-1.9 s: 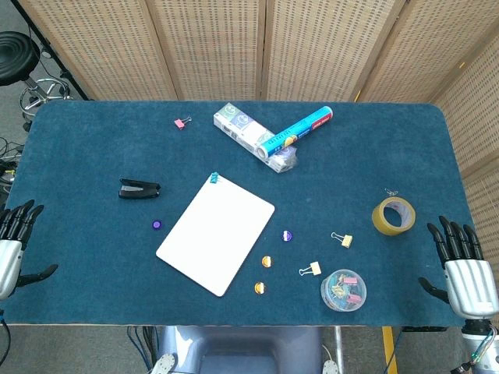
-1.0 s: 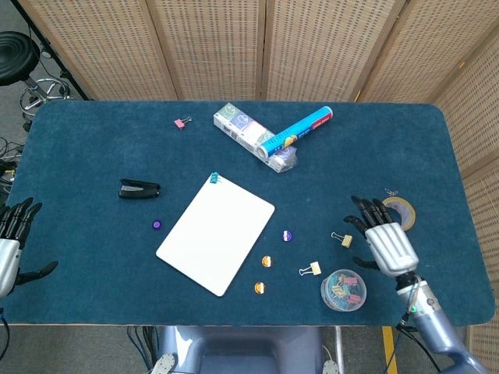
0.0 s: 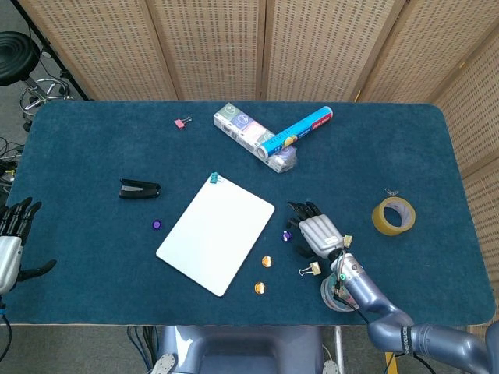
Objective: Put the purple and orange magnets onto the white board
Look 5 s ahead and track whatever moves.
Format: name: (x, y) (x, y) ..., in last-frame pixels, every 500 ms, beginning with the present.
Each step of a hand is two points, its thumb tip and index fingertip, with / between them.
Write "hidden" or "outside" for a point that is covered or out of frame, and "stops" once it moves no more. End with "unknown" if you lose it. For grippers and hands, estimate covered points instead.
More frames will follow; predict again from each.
purple magnet: (287, 235) (287, 235) (287, 235) (287, 235) (287, 235) (285, 235) (262, 228) (248, 231) (242, 231) stops
right robot hand: (295, 248)/(288, 227) (290, 247)/(282, 228) (288, 245)/(281, 228) (288, 242)/(282, 230) (288, 241)/(284, 231) (287, 240)/(282, 230) (264, 234)/(259, 223) (250, 236)/(243, 223) (248, 239)/(237, 223) (261, 255)/(249, 233) (270, 267)/(258, 242)

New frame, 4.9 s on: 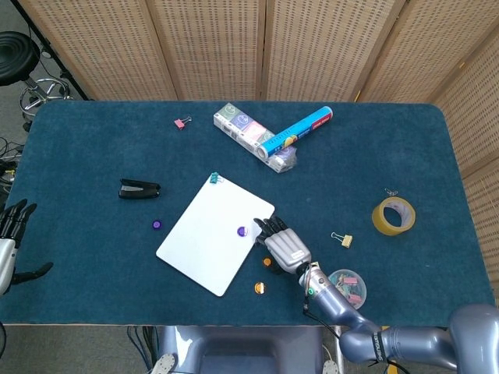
orange magnet: (267, 261) (267, 261) (266, 260) (265, 259) (255, 260) (236, 261) (228, 261) stops
right robot hand: (270, 266)/(257, 241) (269, 267)/(260, 249) (268, 266)/(262, 254) (267, 265)/(262, 254) (258, 266)/(251, 255) (238, 268)/(231, 257) (232, 271)/(222, 255) (245, 281)/(231, 259) (262, 293)/(248, 273) (263, 295)/(252, 279) (262, 293)/(254, 281)

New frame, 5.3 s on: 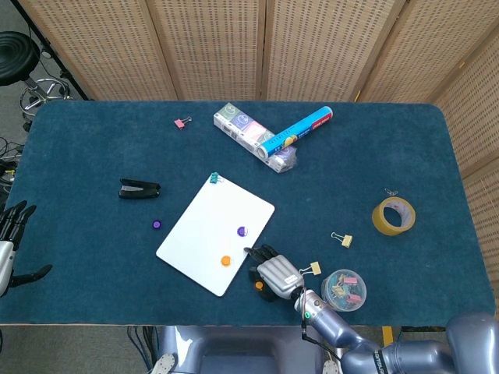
orange magnet: (259, 285) (242, 279) (220, 267) (206, 259) (203, 253) stops
left robot hand: (52, 265)/(36, 206) (51, 266)/(34, 206) (48, 265)/(30, 204) (45, 263)/(25, 203) (43, 261)/(23, 201) (44, 262)/(24, 202) (51, 261)/(35, 201) (69, 256)/(63, 198) (100, 248)/(106, 196) (136, 242)/(146, 199) (147, 234)/(161, 202)
right robot hand: (261, 291)/(255, 280) (244, 285)/(237, 275) (222, 275)/(214, 264) (207, 266)/(200, 256) (204, 258)/(196, 246) (205, 252)/(189, 232) (258, 242)/(240, 208) (333, 243)/(322, 191) (393, 251)/(396, 196) (425, 268)/(441, 213) (424, 267)/(440, 213)

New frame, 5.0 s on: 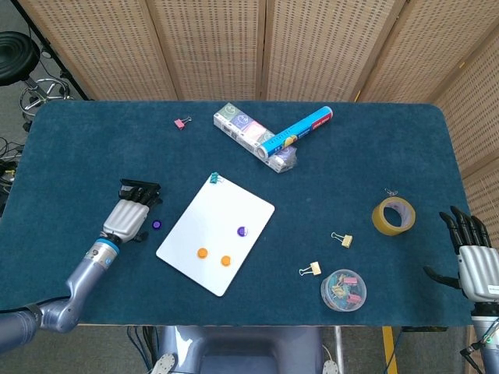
purple magnet: (157, 224) (157, 224) (157, 224) (157, 224) (157, 224) (157, 224) (159, 222) (173, 217) (200, 220) (215, 224) (217, 224)
left robot hand: (147, 234)/(161, 202) (149, 233)/(161, 209) (151, 232)/(159, 215) (154, 230)/(160, 217) (155, 230)/(159, 219) (156, 229)/(160, 219) (157, 228)/(161, 217) (172, 223)/(177, 212) (198, 226)/(204, 215) (213, 230)/(219, 219) (214, 229)/(222, 212)

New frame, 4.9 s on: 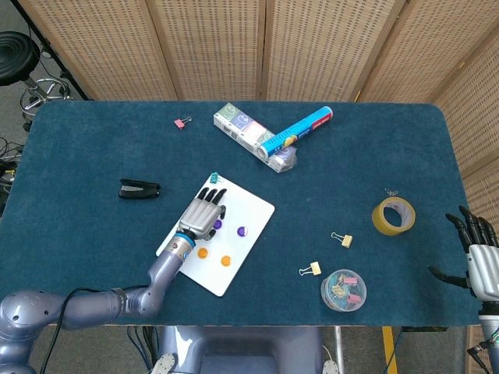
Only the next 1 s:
left robot hand: (215, 231)/(221, 218) (209, 224)/(225, 189) (148, 220)/(155, 175)

